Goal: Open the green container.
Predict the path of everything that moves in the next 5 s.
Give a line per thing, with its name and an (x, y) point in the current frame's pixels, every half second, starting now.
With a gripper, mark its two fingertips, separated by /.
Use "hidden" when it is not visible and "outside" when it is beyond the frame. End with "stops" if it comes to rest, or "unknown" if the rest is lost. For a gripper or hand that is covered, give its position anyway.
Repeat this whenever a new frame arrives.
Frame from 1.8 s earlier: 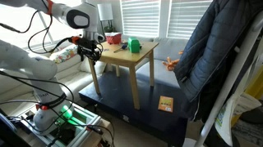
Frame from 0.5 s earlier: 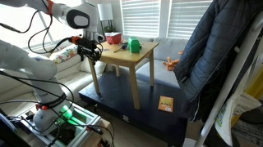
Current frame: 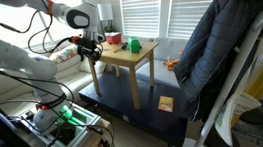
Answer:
gripper: (95, 65)/(84, 62) (99, 58)/(88, 56) (111, 43)/(98, 45) (124, 31)/(113, 36) (126, 31)/(115, 36) (128, 31)/(118, 36) (134, 34)/(124, 38) (138, 36)/(129, 40) (140, 39)/(130, 42) (138, 40)/(131, 42) (135, 41)/(128, 41)

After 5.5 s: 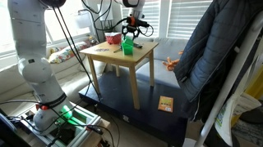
green container: (127, 46) (125, 47) (122, 47) (120, 48) (119, 47) (119, 47) (120, 47) (120, 48) stops
gripper: (132, 42)/(125, 40) (130, 43)/(123, 39) (127, 44)/(121, 38) (126, 45)/(121, 38) (124, 45)/(120, 38) (128, 45)/(123, 37) (132, 45)/(125, 38) (139, 45)/(131, 39) (146, 35)/(136, 32) (145, 16)/(133, 17) (135, 10)/(123, 13)

